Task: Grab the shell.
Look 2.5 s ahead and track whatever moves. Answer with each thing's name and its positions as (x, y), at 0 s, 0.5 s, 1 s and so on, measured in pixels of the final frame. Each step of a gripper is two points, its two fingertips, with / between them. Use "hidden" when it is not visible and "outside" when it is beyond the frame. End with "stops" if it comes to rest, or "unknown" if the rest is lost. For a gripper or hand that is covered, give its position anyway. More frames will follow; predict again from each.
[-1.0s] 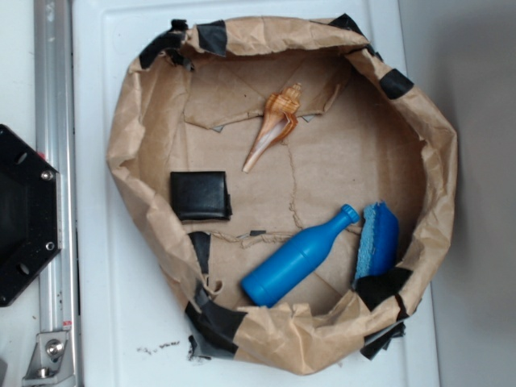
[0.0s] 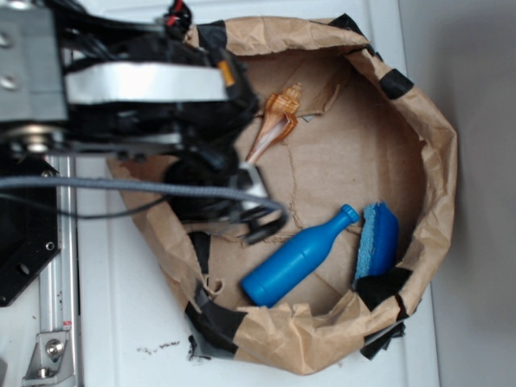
orange spiral seashell: (276, 121) (276, 121) (270, 114) (267, 113) (265, 113) (262, 112)
black robot gripper: (181, 109)/(208, 176) (245, 97)/(282, 150) (253, 87)/(293, 135) (255, 90)/(287, 132) (256, 93)/(282, 128) (258, 95)/(276, 124)

